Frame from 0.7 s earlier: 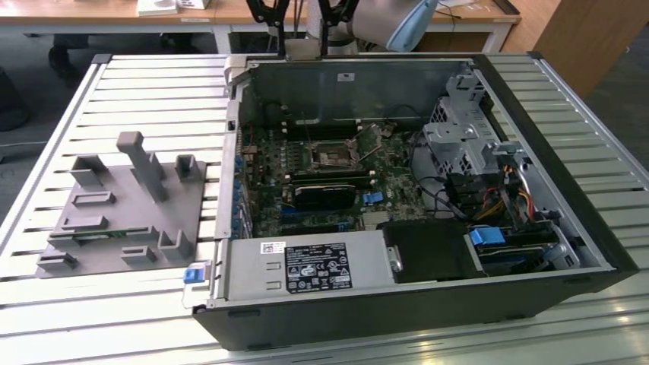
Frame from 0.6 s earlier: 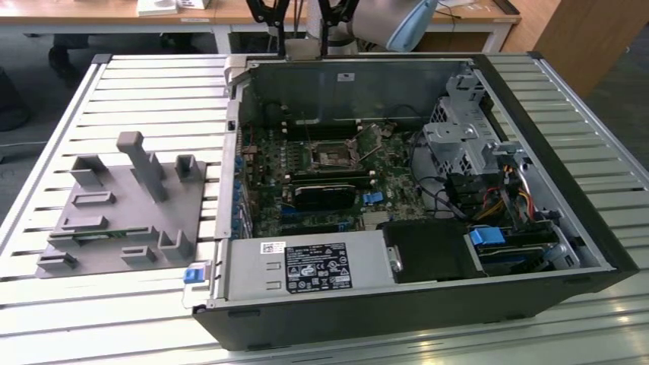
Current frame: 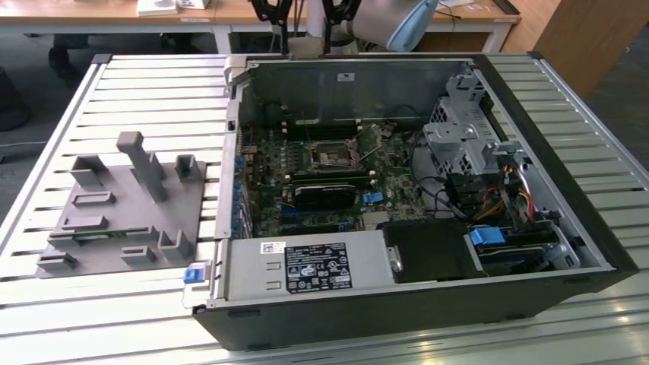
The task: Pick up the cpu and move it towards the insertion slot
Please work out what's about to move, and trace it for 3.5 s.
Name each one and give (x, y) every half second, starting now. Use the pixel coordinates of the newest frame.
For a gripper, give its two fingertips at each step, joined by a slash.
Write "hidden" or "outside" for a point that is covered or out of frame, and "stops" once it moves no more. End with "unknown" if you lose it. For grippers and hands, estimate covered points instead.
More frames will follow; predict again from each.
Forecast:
square silver CPU: (305, 47) (309, 45) (313, 43) (317, 42) (322, 41) (326, 40) (330, 39) (336, 39)
gripper: (323, 48)/(288, 48) (327, 45)/(292, 46) (330, 44)/(296, 44) (334, 43)/(300, 43) (338, 41)/(305, 42) (341, 40)/(308, 40) (345, 38)/(312, 39) (351, 39)/(319, 39)

